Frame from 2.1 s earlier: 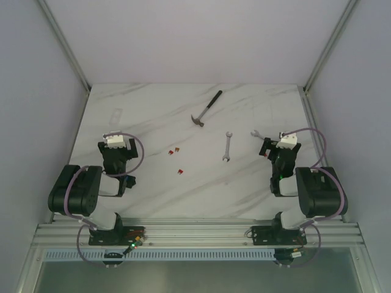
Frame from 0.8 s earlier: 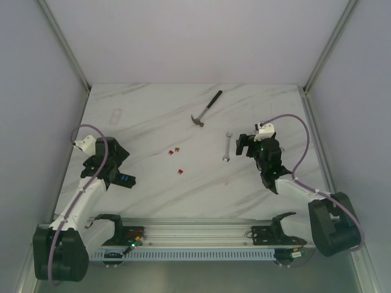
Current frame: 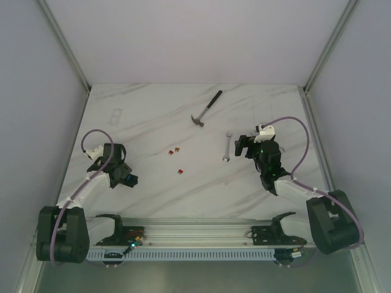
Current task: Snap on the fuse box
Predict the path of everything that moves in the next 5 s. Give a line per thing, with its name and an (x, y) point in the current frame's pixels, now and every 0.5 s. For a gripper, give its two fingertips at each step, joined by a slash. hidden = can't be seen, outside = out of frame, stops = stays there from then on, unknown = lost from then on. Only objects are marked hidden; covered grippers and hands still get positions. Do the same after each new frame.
black fuse box: (125, 179) (151, 173) (178, 169) (185, 170) (178, 172) (172, 171) (175, 172) (182, 174) (187, 177) (183, 174) (182, 173)
red blade fuse: (180, 172) (181, 172) (187, 172) (195, 172) (195, 172) (195, 172) (195, 172) (197, 174) (201, 177) stops
left gripper: (115, 181)/(126, 170) (144, 172)/(156, 167) (171, 165)/(186, 167) (178, 170)/(193, 173) (169, 176)/(182, 178) (162, 172)/(175, 173) (166, 168)/(178, 167) (174, 171)/(185, 170) (180, 172)/(190, 172) (174, 170)/(185, 169) (170, 166)/(180, 168)
right gripper: (237, 156)/(260, 157) (237, 156)/(260, 157) (237, 156)/(260, 157) (237, 156)/(260, 158) (235, 156)/(257, 158) (224, 155)/(243, 155) (217, 156)/(234, 155) (227, 157)/(241, 156) (245, 154)/(258, 156) (255, 153)/(268, 158) (255, 153)/(268, 158)

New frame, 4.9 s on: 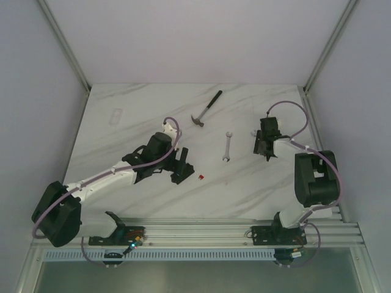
left gripper: (170, 167)/(181, 169) (166, 163)/(177, 165) (161, 160)/(174, 162) (159, 161)/(173, 163) (159, 161)/(173, 163) (159, 161)/(173, 163) (159, 161)/(173, 163) (160, 161)/(174, 163) (164, 160)/(179, 161) (175, 158)/(187, 157) (188, 148)/(199, 153)
right gripper: (255, 153)/(268, 158) (253, 150)/(266, 153) (250, 145)/(264, 147) (248, 150)/(263, 152) (247, 156)/(263, 157) (251, 153)/(264, 155) (252, 154)/(262, 154) (253, 154)/(259, 154) (246, 151)/(250, 151) (223, 138)/(226, 139) (207, 137)/(209, 139)

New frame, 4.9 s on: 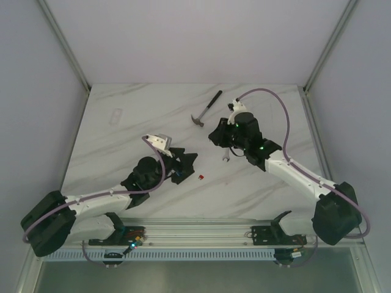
red blade fuse: hidden hidden hidden (199, 139) (198, 141) (200, 147) (202, 153) (203, 156) (203, 157) hidden hidden
left gripper: (185, 150)/(197, 154) (198, 143)/(206, 147) (201, 142)/(205, 145) (200, 140)/(202, 142) (197, 141)/(199, 144) (199, 147)/(200, 150) (201, 153)/(202, 156) (202, 156)/(203, 159) (202, 156)/(203, 160) (177, 161)/(187, 162) (165, 169)/(177, 166)
right gripper: (209, 137)/(211, 139) (202, 137)/(204, 140) (202, 138)/(204, 141) (202, 137)/(209, 145) (205, 138)/(216, 150) (204, 144)/(212, 154) (204, 150)/(208, 158) (204, 154)/(205, 160) (204, 156)/(204, 159) (198, 153)/(200, 155) (192, 158)/(195, 159)

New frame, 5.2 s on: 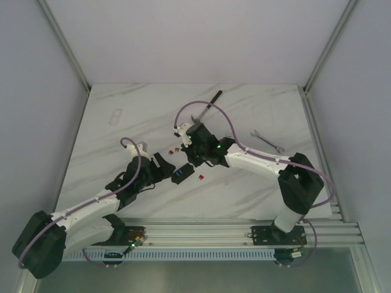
left gripper: (165, 173)/(175, 167) (170, 181)/(176, 174) (172, 181)/(176, 174) (173, 181)/(175, 175) stops
right gripper: (189, 162)/(192, 163) (185, 168)/(188, 168) (183, 170)/(186, 169) stops

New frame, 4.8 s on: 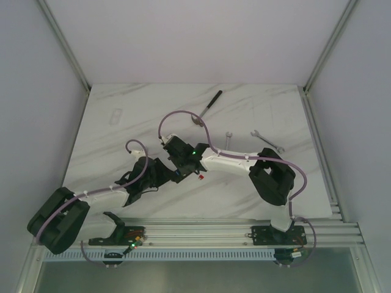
left gripper: (173, 180)/(175, 173) (175, 177)/(176, 170) (176, 176)/(177, 169) (178, 173)/(178, 166) (178, 173)/(179, 166) (178, 175)/(180, 168) stops
right gripper: (182, 172)/(185, 170) (183, 171)/(186, 170) (184, 170)/(187, 169) (185, 168)/(188, 167) (186, 166)/(189, 165) (185, 165)/(192, 162) (185, 163)/(195, 159) (186, 165)/(194, 162) (188, 167)/(193, 165) stops

